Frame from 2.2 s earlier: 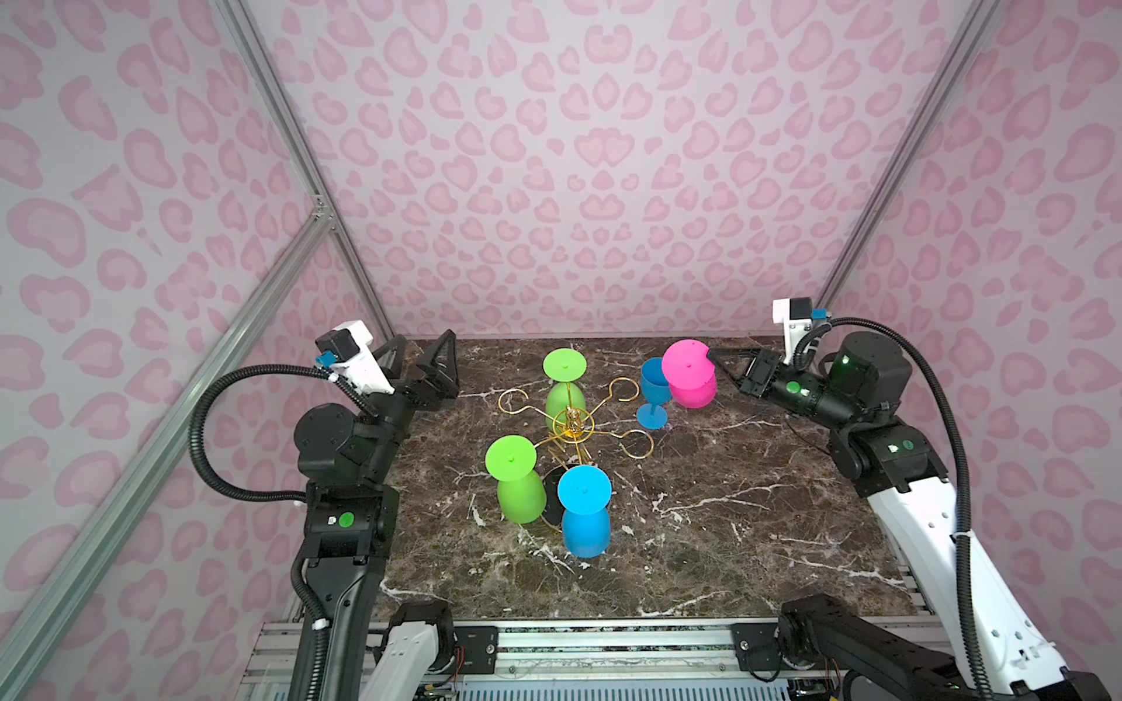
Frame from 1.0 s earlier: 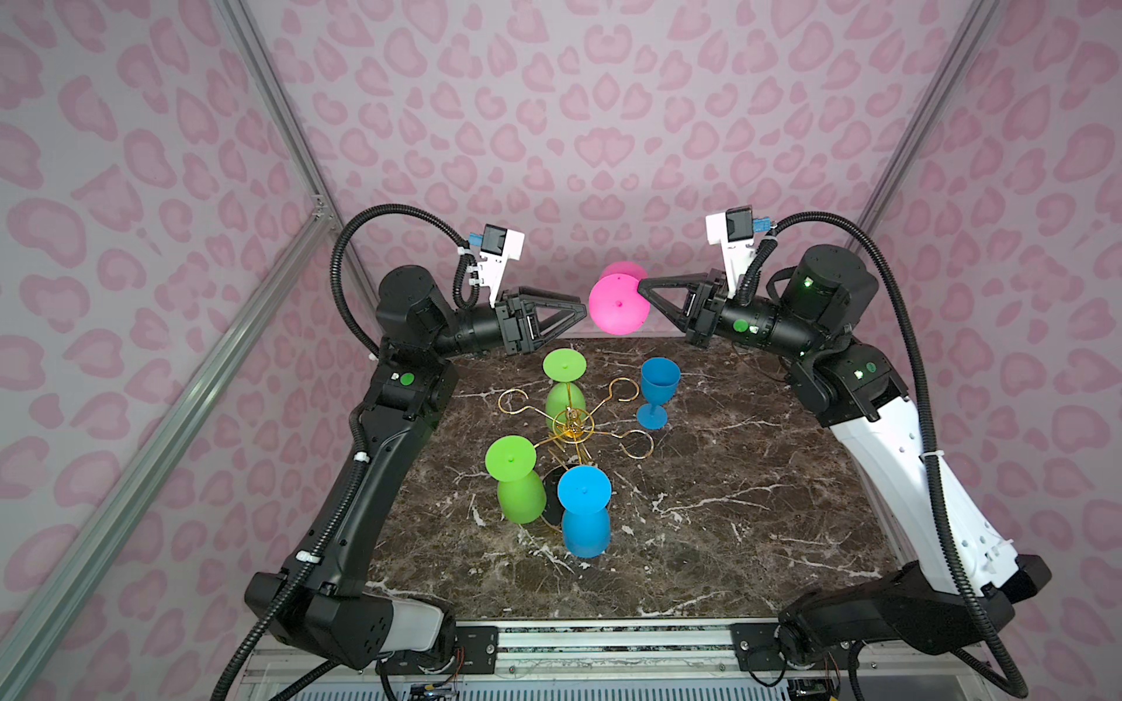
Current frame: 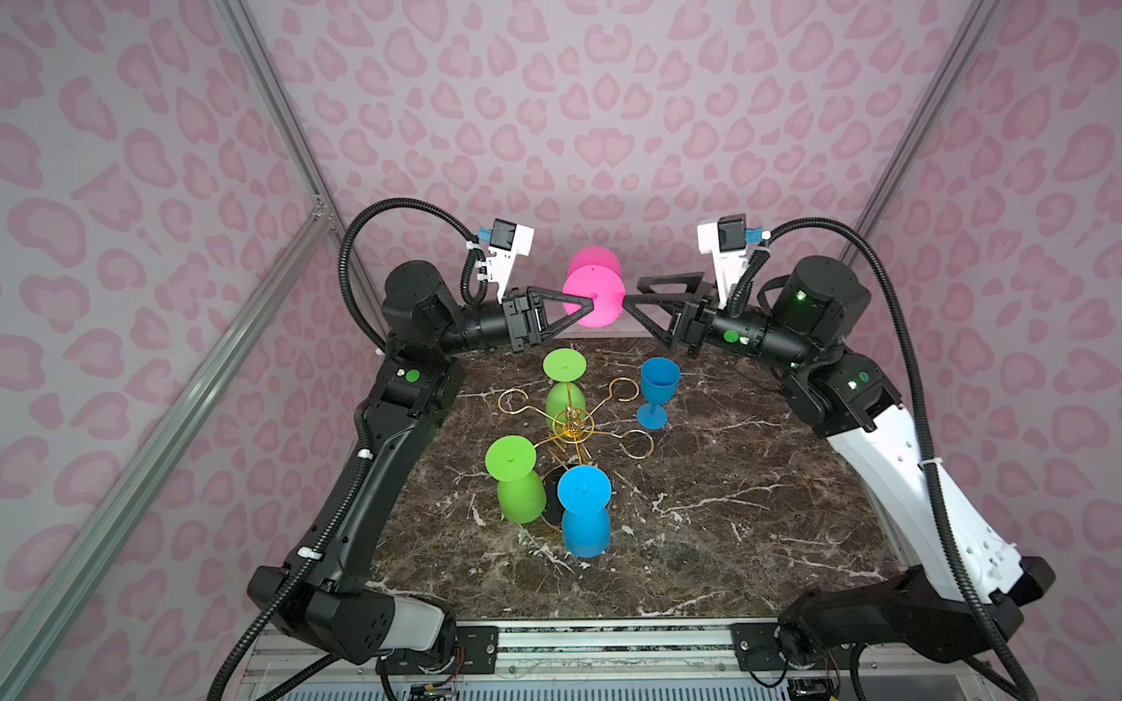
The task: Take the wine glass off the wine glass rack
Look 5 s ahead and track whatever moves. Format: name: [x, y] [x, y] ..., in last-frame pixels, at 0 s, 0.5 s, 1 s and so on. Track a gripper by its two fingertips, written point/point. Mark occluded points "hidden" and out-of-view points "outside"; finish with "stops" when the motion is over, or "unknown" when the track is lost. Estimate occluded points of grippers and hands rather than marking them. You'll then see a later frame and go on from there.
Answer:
pink wine glass: [594, 286] [585, 266] [583, 260] [585, 262] [587, 264] [611, 259] [650, 265] [639, 304] [609, 324] [593, 335] [594, 333]
robot's left gripper: [590, 303]/[591, 304] [584, 273]/[584, 272] [581, 267]/[581, 266] [583, 266]/[583, 265] [582, 265]/[582, 264] [574, 267]/[574, 253] [529, 271]/[545, 273] [542, 269]/[568, 300] [556, 281]/[575, 313] [562, 289]/[572, 306] [559, 289]/[561, 292]
robot's right gripper: [626, 299]/[639, 284] [636, 348]/[676, 313] [598, 323]/[640, 280] [571, 287]/[613, 243] [564, 281]/[597, 246] [576, 286]/[605, 256] [630, 285]/[661, 260] [625, 327]/[654, 305] [597, 350]/[624, 325] [582, 361]/[607, 335] [579, 358]/[606, 332]

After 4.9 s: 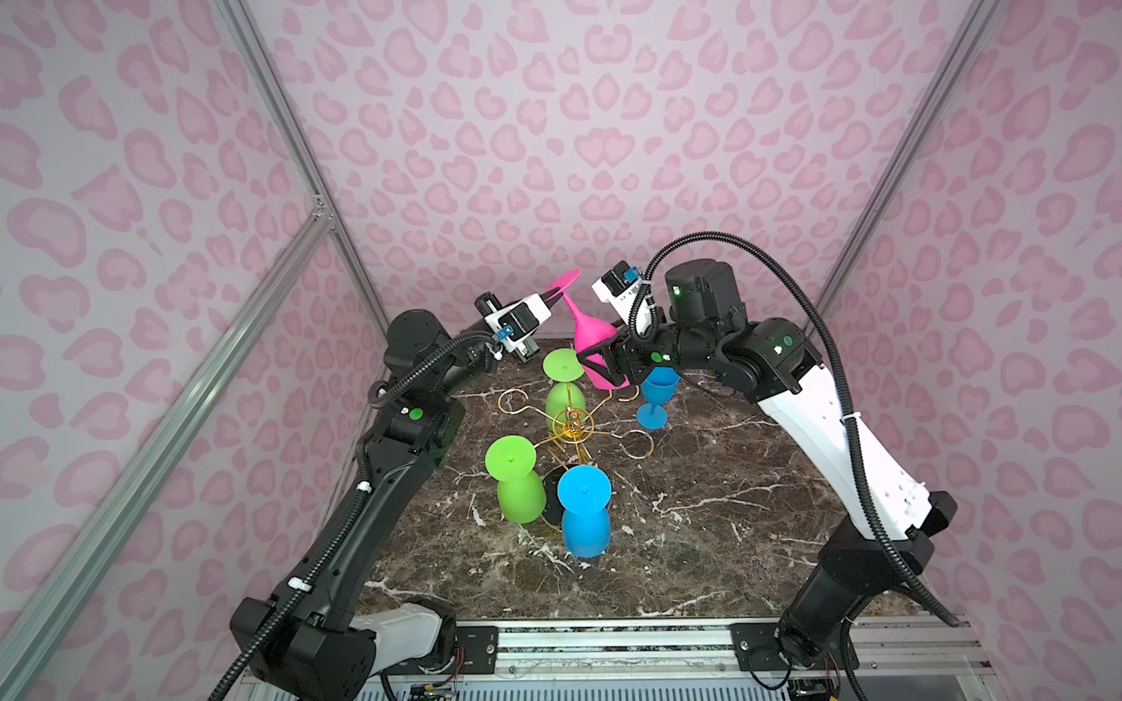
pink wine glass: [591, 335] [601, 329] [596, 317] [600, 319] [600, 314] [654, 284] [689, 316] [707, 354] [720, 369] [721, 377] [717, 379]
robot's left gripper: [561, 291]/[563, 294] [551, 283]/[553, 285] [534, 279]/[537, 281] [541, 284]/[543, 286] [541, 284]/[543, 285] [521, 272]/[548, 287] [456, 246]/[516, 262] [417, 237]/[482, 246] [416, 237]/[481, 246] [420, 237]/[485, 248] [425, 238]/[489, 249]
robot's right gripper: [579, 358]/[603, 334] [601, 364]/[633, 331] [669, 358]/[693, 339] [656, 333]/[672, 322] [628, 314]/[632, 311] [667, 281]/[667, 281] [718, 315]/[719, 315] [734, 357]/[735, 357] [751, 358]/[753, 358] [745, 378]/[746, 377] [734, 369]/[735, 368]

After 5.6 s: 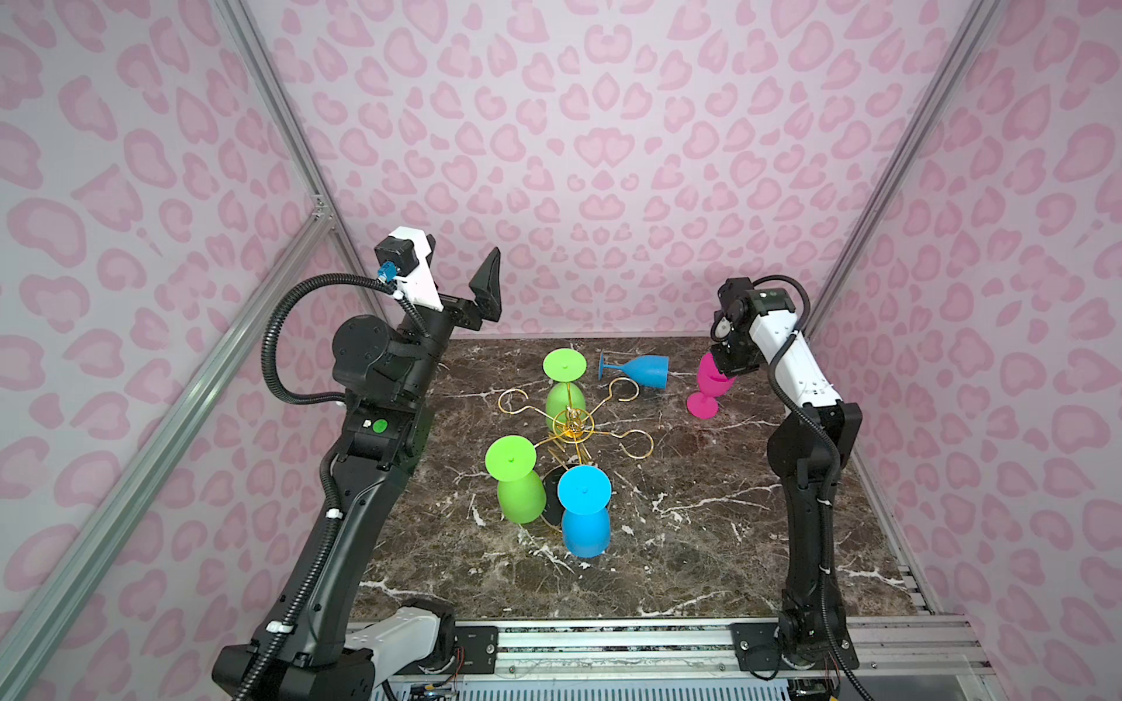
robot's left gripper: [434, 238]/[496, 250] [434, 238]/[496, 251] [422, 236]/[487, 248] [409, 234]/[478, 248] [400, 234]/[471, 248] [396, 234]/[469, 249] [394, 234]/[468, 249] [385, 234]/[462, 249] stops
robot's right gripper: [729, 376]/[739, 373] [735, 348]/[750, 347] [704, 353]/[723, 352] [649, 411]/[665, 412] [638, 403]/[656, 411] [635, 371]/[668, 386] [635, 363]/[670, 379] [636, 357]/[671, 372] [638, 366]/[673, 380] [627, 367]/[657, 380] [628, 359]/[663, 373]

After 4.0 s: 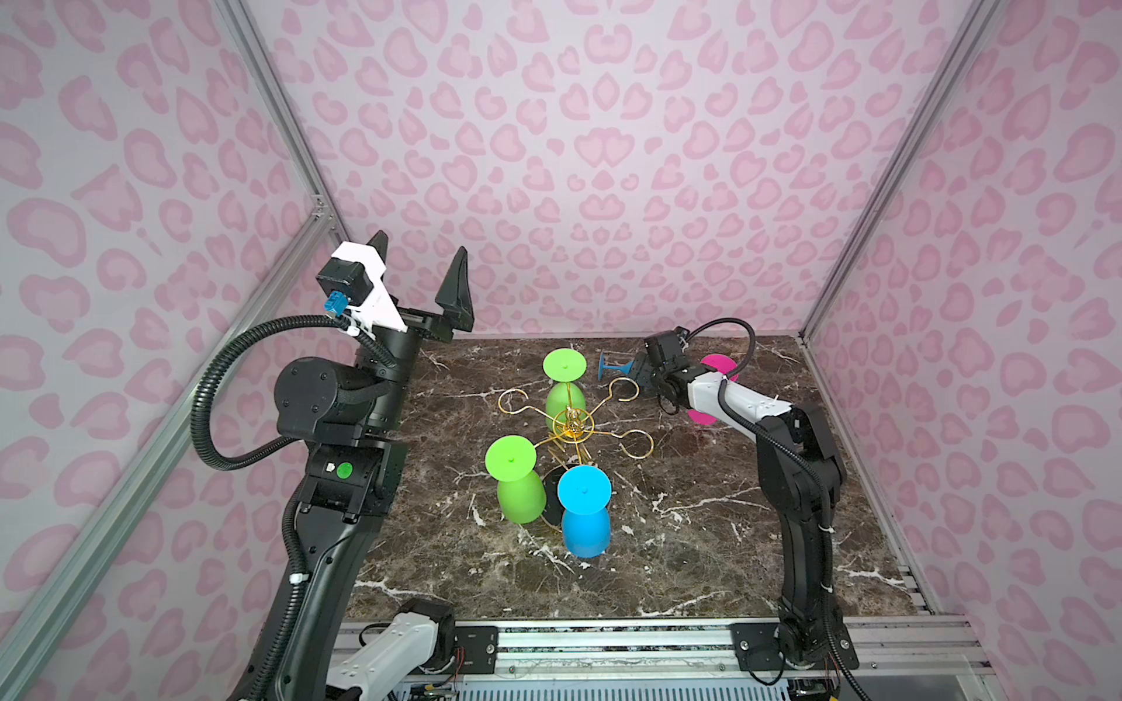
blue wine glass: [638, 370] [638, 370] [638, 370] [638, 370] [634, 368] [627, 367] [617, 365] [623, 353] [630, 328] [638, 355] [666, 384]
robot's right gripper: [638, 366]/[673, 380] [627, 367]/[657, 380] [628, 359]/[663, 373] [637, 365]/[671, 378] [631, 364]/[662, 377] [624, 366]/[648, 376] [621, 370]/[635, 377] [625, 367]/[626, 368] [624, 340]/[625, 340] [633, 360]/[634, 360] [659, 392]/[660, 392]

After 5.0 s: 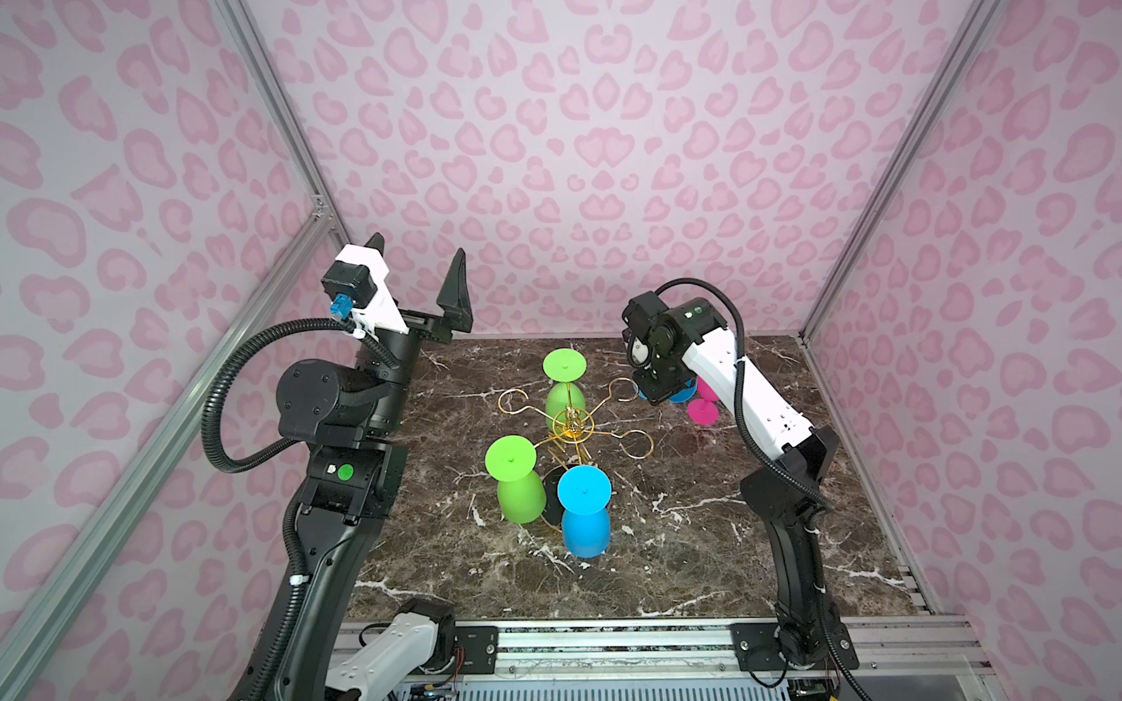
blue wine glass: [668, 386] [674, 409] [677, 420] [678, 424] [678, 429] [674, 434] [670, 439] [671, 440] [675, 442] [679, 442] [685, 444]
robot's right gripper: [660, 393]/[661, 393] [668, 419]/[669, 419] [671, 438]/[672, 437] [663, 437]/[672, 429] [663, 427]/[678, 415] [657, 425]/[671, 414] [646, 433]/[659, 422] [650, 434]/[663, 423] [658, 432]/[671, 420] [667, 438]/[681, 426] [679, 441]/[693, 429]

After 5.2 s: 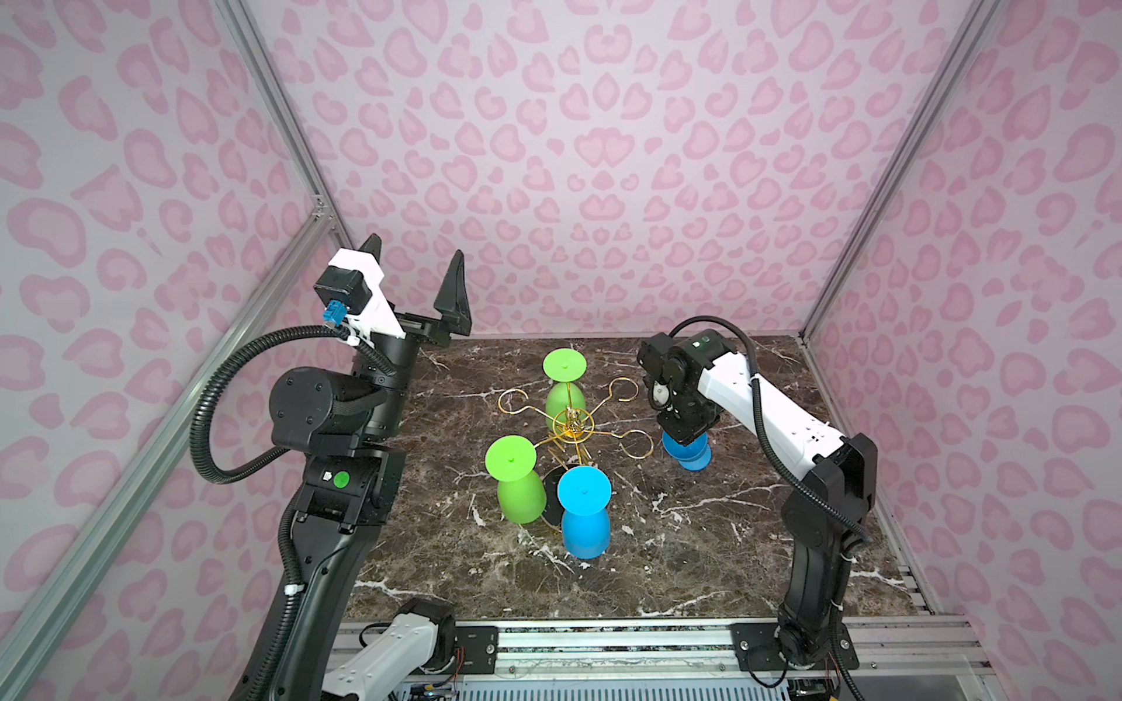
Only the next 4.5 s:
robot's right gripper: [684, 443]/[699, 431] [693, 448]/[714, 433] [693, 440]/[716, 426] [691, 429]/[715, 415] [689, 400]/[716, 388] [687, 398]/[706, 395] [671, 478]/[680, 472] [621, 489]/[630, 487] [609, 481]/[618, 482] [598, 483]/[605, 484]

